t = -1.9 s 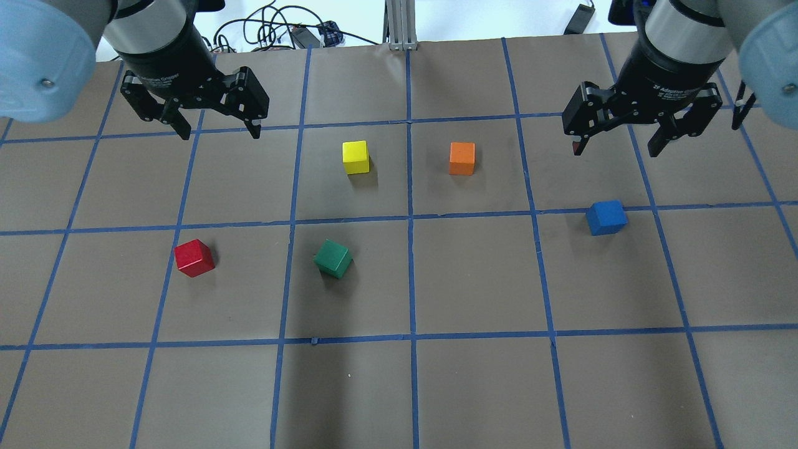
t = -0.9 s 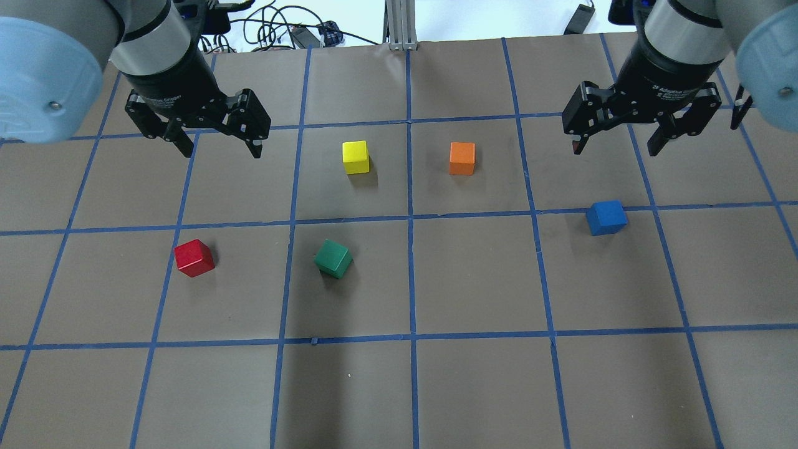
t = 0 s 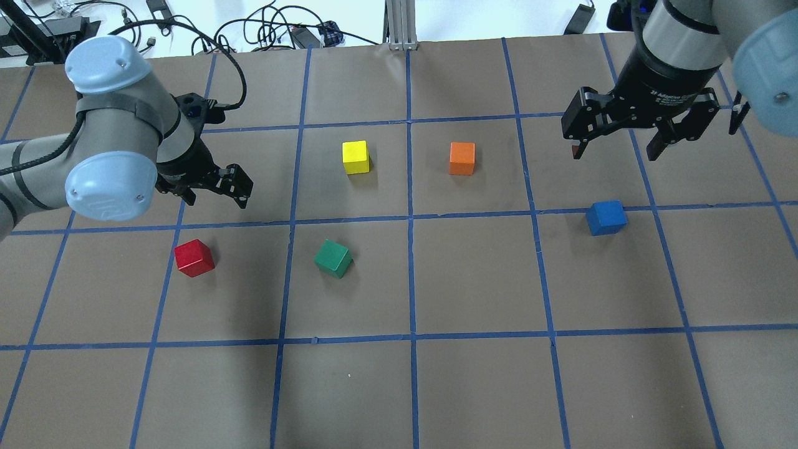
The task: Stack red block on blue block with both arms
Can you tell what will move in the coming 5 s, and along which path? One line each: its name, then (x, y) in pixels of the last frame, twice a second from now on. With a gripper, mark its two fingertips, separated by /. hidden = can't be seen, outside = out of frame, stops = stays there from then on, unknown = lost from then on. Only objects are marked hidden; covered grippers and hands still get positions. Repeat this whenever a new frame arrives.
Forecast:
red block: (194, 258) (194, 258) (194, 258) (194, 256) (191, 239) (281, 194) (345, 190) (392, 189) (405, 199) (410, 203) (410, 203)
robot's left gripper: (193, 198)/(241, 200) (172, 224)/(218, 223) (165, 242)/(210, 240) (176, 264)/(212, 262) (178, 252)/(204, 252) (264, 202)/(290, 207) (347, 187)/(373, 189) (375, 195)/(400, 196) (386, 204)/(411, 206) (371, 196)/(414, 200) (289, 134)/(338, 138)
robot's right gripper: (568, 150)/(633, 151) (568, 151)/(633, 152) (567, 154)/(632, 155) (567, 154)/(631, 155) (567, 157)/(631, 158) (567, 159)/(631, 160) (566, 162)/(631, 163) (566, 162)/(631, 163) (566, 165)/(630, 167) (565, 167)/(628, 168) (552, 160)/(612, 162)

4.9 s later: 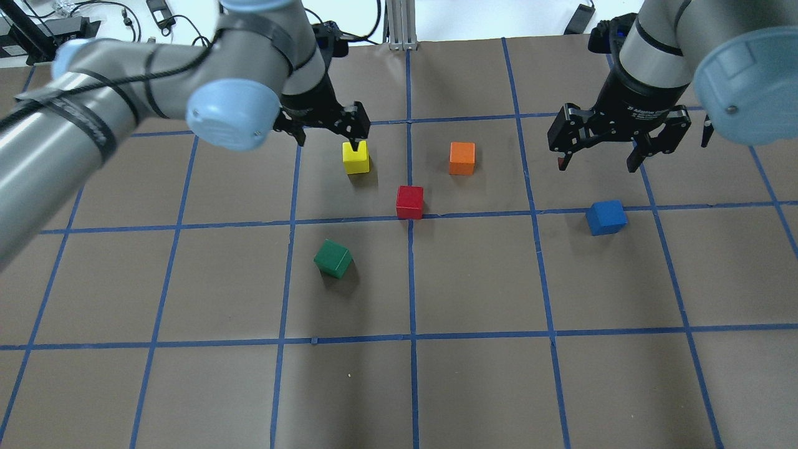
red block: (410, 203) (410, 203) (410, 203) (410, 203) (410, 203) (410, 203) (409, 203) (415, 192) (458, 164) (522, 153) (577, 161)
robot's left gripper: (305, 143)/(353, 147) (227, 115)/(285, 121) (209, 122)/(269, 128) stops
robot's right gripper: (555, 163)/(616, 164) (518, 150)/(573, 151) (450, 158)/(501, 158) (411, 172)/(458, 173) (387, 176)/(431, 179) (387, 188)/(428, 191) (393, 199)/(421, 200) (394, 191)/(419, 193) (434, 161)/(462, 163) (503, 143)/(533, 146) (551, 157)/(580, 158)

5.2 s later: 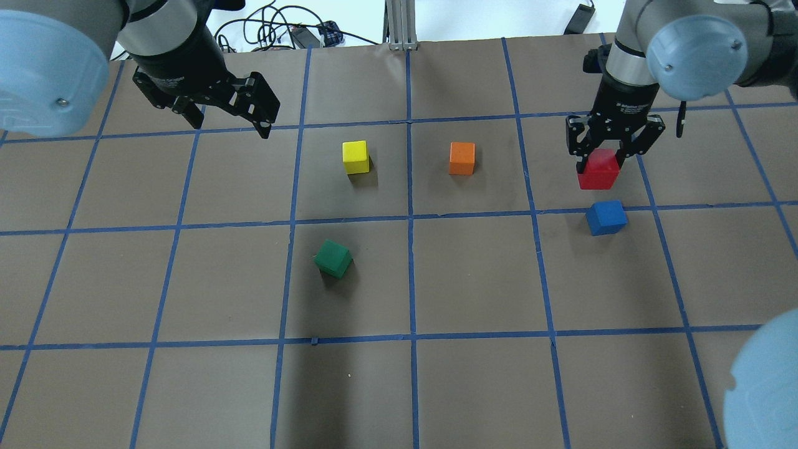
red block: (598, 170) (606, 179) (614, 189) (617, 195) (618, 201) stops
robot's right gripper: (570, 165)/(599, 165) (588, 178)/(616, 176) (590, 188)/(617, 185) (590, 190)/(617, 186) (591, 197)/(617, 194) (595, 202)/(621, 199) (593, 205)/(620, 202) (593, 203)/(619, 200) (593, 201)/(619, 198) stops

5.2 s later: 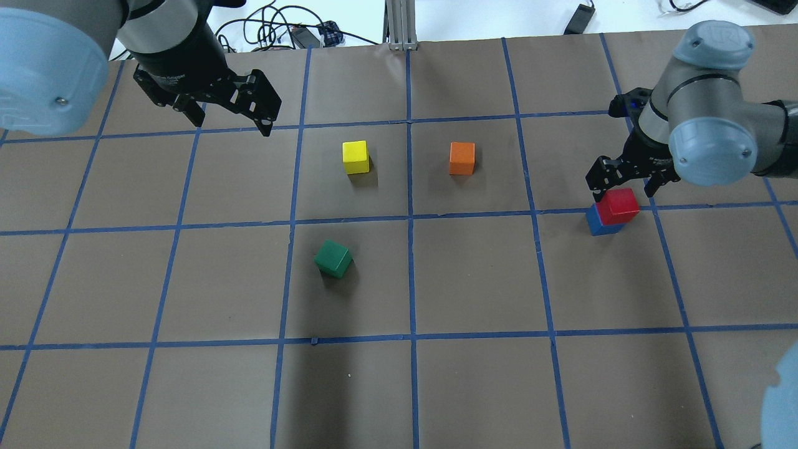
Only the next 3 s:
robot's right gripper: (588, 192)/(632, 188) (609, 163)/(661, 159) (604, 150)/(665, 148) (575, 150)/(637, 146) (573, 146)/(638, 147) (565, 148)/(630, 149) (564, 148)/(630, 149)

